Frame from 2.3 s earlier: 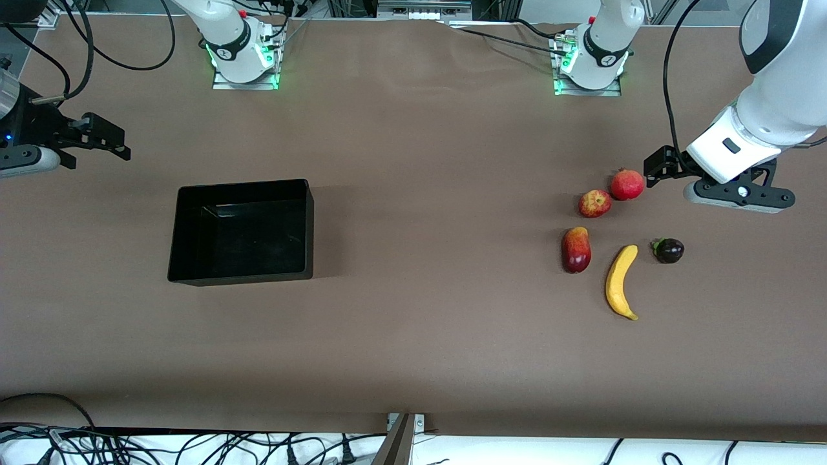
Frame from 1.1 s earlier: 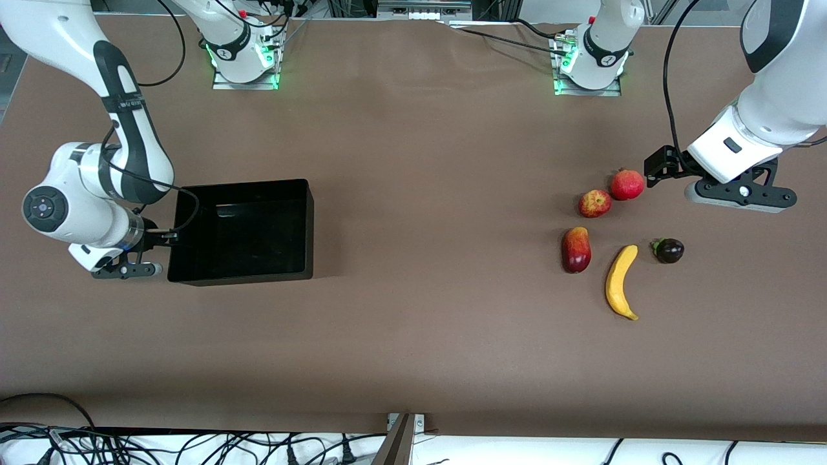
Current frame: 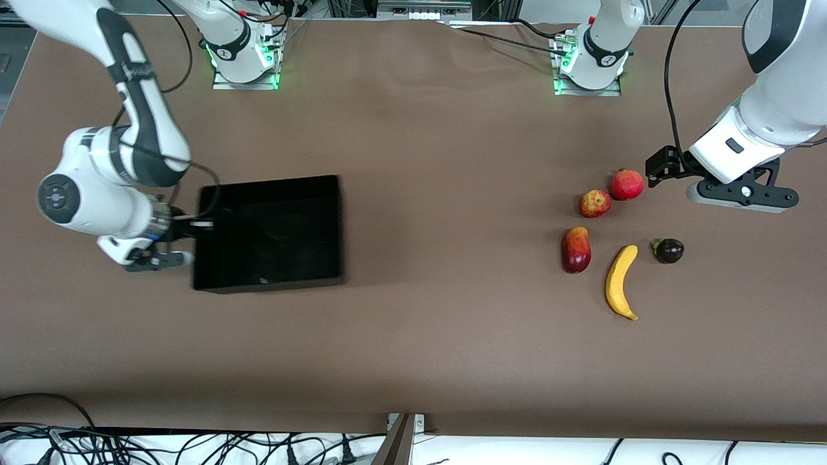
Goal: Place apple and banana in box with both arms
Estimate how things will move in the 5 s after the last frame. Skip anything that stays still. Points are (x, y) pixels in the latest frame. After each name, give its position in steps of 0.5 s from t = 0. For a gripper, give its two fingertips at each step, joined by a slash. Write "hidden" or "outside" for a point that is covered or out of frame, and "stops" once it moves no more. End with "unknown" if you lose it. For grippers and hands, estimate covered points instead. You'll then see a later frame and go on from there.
black box: (269, 234) (416, 232) (485, 235) (496, 239) stops
robot's left gripper: (651, 183)/(703, 190) (651, 184)/(702, 190) (651, 186)/(702, 192) (649, 190)/(700, 196) (642, 190)/(693, 195) (641, 188)/(692, 192) (608, 203)/(651, 208) (583, 209)/(619, 214) (581, 204)/(614, 212) (584, 201)/(607, 206) (579, 206)/(605, 212)
robot's right gripper: (203, 233)/(204, 233) (354, 228)/(356, 228) (425, 229)/(427, 229) (427, 236)/(429, 235) (423, 241)/(442, 239) (379, 248)/(420, 247) (245, 209)/(293, 208) (159, 165)/(207, 162) (106, 149)/(155, 145) (96, 149)/(148, 146) (88, 151)/(141, 149)

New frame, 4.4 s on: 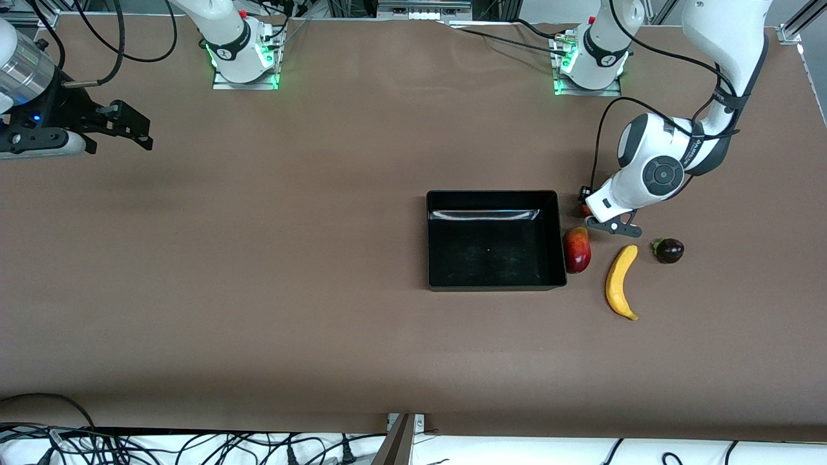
red-yellow apple: (594, 203) hidden hidden hidden (519, 222) stops
yellow banana: (620, 282) (620, 282) (620, 282) (620, 282) (620, 282) (620, 282) (620, 282) (616, 277) (611, 273) (588, 263) (495, 245)
robot's left gripper: (584, 201)/(608, 206) (582, 206)/(607, 212) (522, 210)/(547, 215) (506, 218)/(531, 222) (522, 227)/(561, 234) (601, 269)/(640, 282) (596, 274)/(630, 285) (600, 279)/(632, 289) (611, 283)/(623, 287) (582, 264)/(595, 270) (476, 233)/(489, 237)

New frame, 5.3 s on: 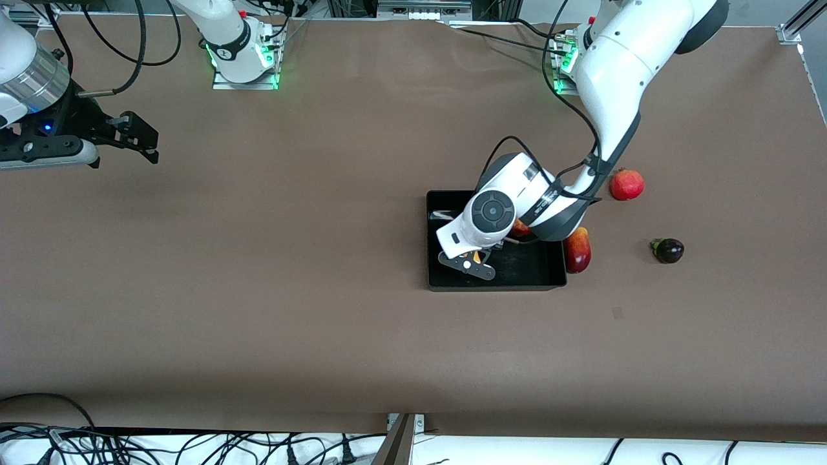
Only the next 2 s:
robot's left gripper: (465, 237)/(477, 242) (482, 245)/(517, 252) (542, 221)/(589, 224) (610, 202)/(660, 207) (666, 166)/(718, 166)

